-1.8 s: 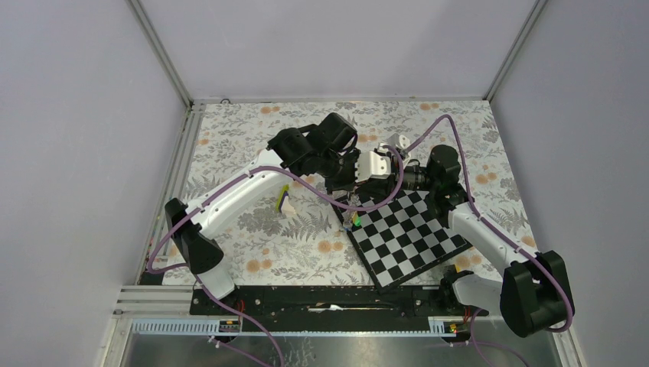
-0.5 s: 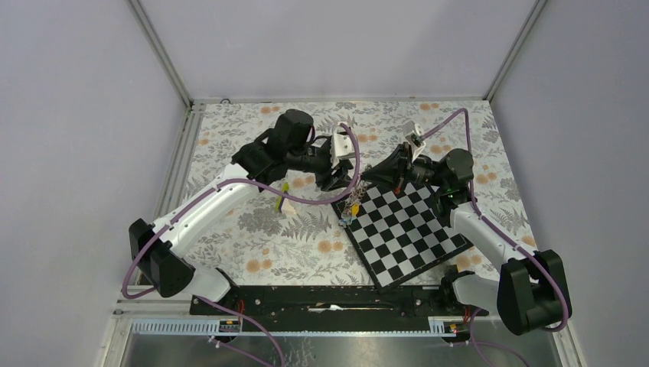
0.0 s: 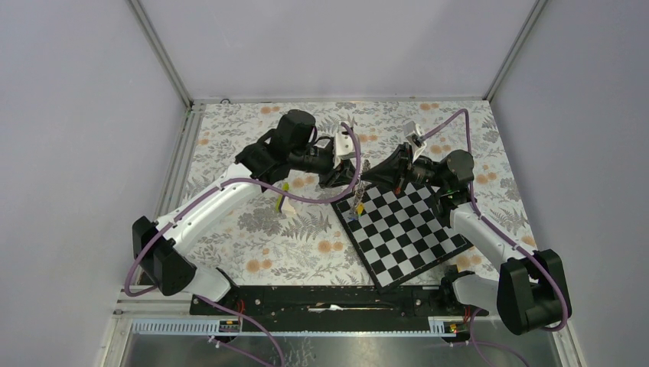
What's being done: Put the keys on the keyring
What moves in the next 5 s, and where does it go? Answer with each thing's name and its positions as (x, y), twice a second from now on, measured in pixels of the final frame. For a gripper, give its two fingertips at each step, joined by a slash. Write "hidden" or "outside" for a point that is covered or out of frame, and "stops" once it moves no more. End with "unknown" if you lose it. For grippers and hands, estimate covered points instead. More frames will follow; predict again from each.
large metal keyring with colour-tagged keys: (360, 190) (361, 195) (351, 202) (352, 202) (353, 203) (353, 201) (353, 200) (355, 200) stops
robot's left gripper: (358, 174)/(358, 181) (359, 179)/(359, 179) (351, 188)/(351, 188) (353, 189)/(353, 189) (353, 189)/(353, 190) (353, 188)/(353, 190) (348, 180)/(349, 191) (354, 191)/(354, 191) (356, 193)/(356, 193) (357, 194)/(357, 199) (350, 178)/(352, 193)
robot's right gripper: (361, 175)/(361, 175) (361, 175)/(361, 175) (362, 182)/(364, 171) (357, 190)/(358, 177) (355, 189)/(355, 185) (355, 188)/(355, 188) (357, 182)/(357, 182) stops

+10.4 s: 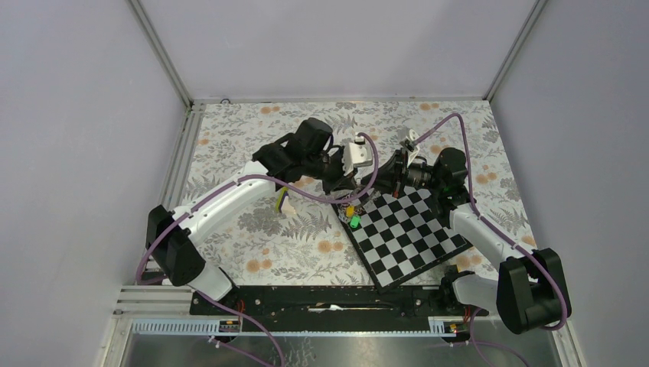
large metal keyring with colour-tagged keys: (357, 198) (358, 197) (358, 197) (354, 199) (327, 209) (328, 208) (326, 206) (323, 201) (322, 195) stops
robot's left gripper: (356, 187)/(356, 188) (356, 184)/(356, 185) (353, 180)/(353, 180) (349, 174)/(349, 174) (333, 160)/(333, 160) (318, 176)/(325, 197) (322, 179)/(327, 202) (322, 182)/(323, 187) (313, 142)/(315, 145) (318, 183)/(324, 202) (325, 202)/(328, 219)
robot's right gripper: (361, 180)/(361, 180) (361, 178)/(361, 178) (361, 179)/(361, 179) (361, 180)/(362, 176) (363, 180)/(367, 171) (367, 183)/(374, 170) (377, 185)/(384, 171) (379, 184)/(387, 169) stops

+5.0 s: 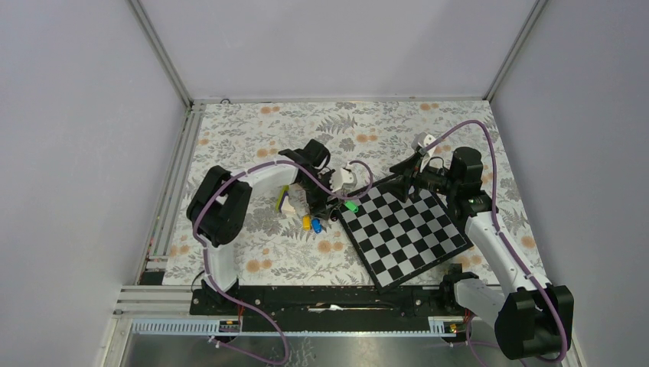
large metal keyring with colour-tagged keys: (322, 195) (322, 195) (310, 175) (296, 158) (301, 163) (308, 153) stops
robot's left gripper: (325, 201)/(328, 218) (327, 208)/(328, 214) (324, 177)/(327, 183) (307, 154)/(312, 159) (310, 169)/(314, 174) (316, 157)/(320, 162) (308, 145)/(324, 160) (289, 124)/(311, 140) (246, 132)/(273, 144) (237, 139)/(267, 152) (233, 143)/(264, 155)
robot's right gripper: (380, 184)/(389, 169) (380, 184)/(389, 168) (380, 185)/(389, 169) (379, 186)/(389, 169) (380, 186)/(389, 169) (380, 186)/(390, 169) (380, 186)/(391, 169) (382, 186)/(394, 166) (393, 169)/(414, 155) (403, 173)/(428, 159) (414, 171)/(440, 158)

